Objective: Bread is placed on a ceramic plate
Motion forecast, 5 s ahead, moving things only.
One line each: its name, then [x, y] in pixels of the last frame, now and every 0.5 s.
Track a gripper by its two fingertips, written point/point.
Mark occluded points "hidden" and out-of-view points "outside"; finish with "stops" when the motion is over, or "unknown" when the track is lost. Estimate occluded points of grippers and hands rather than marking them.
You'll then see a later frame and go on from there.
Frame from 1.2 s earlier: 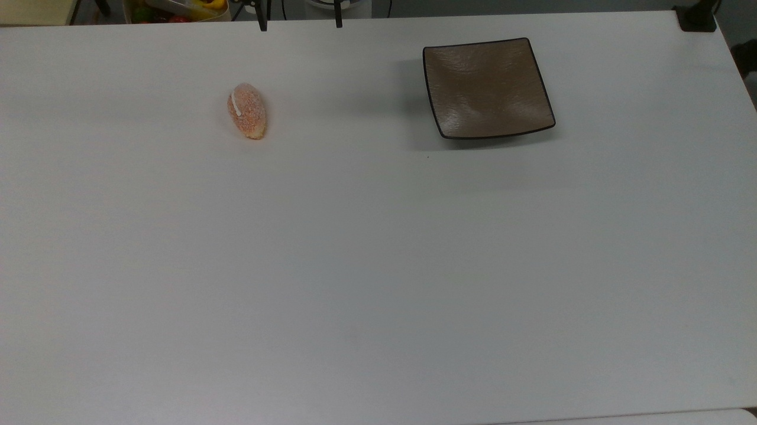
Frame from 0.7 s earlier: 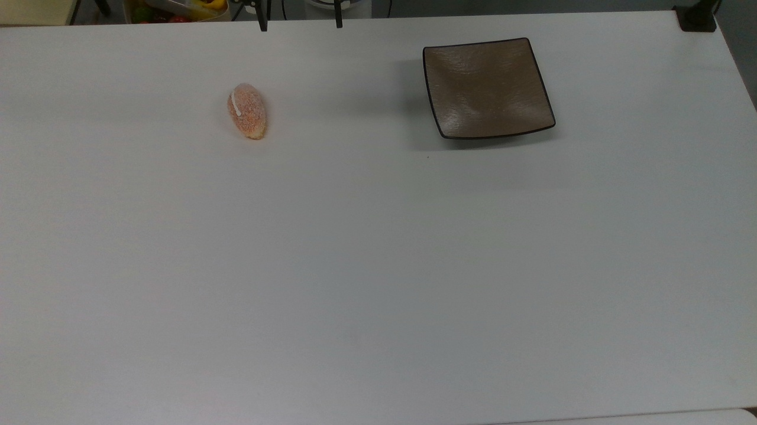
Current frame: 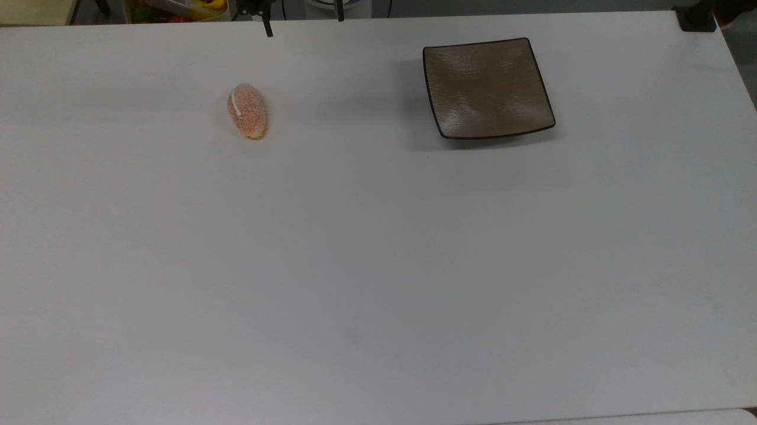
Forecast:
oval bread roll: [247, 111] [247, 111] [247, 111] [247, 111] [247, 111] [247, 111] [247, 111] [242, 94] [265, 45] [328, 25] [413, 21]
gripper: [271, 31]/[335, 18] [263, 22]/[323, 6] [248, 61]/[303, 50] [222, 90]/[272, 83] [219, 104]/[266, 98] [223, 108]/[265, 102] [237, 108]/[251, 106] [234, 90]/[245, 89] [255, 44]/[268, 42] [314, 22]/[328, 17] [398, 18]/[412, 14]

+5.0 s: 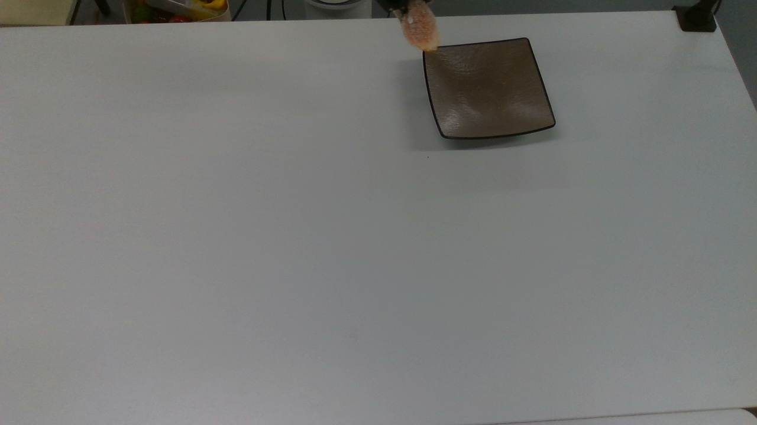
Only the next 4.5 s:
oval bread roll: [418, 21] [476, 59] [493, 86] [489, 93] [485, 94] stops
gripper: [401, 18]/[415, 14] [470, 55]/[483, 52] [483, 77]/[495, 74] [478, 91]/[490, 89] [467, 91]/[504, 86] [471, 85]/[518, 79] [431, 40]/[490, 42] outside/[424, 11] outside/[365, 4] [278, 10]/[343, 0]

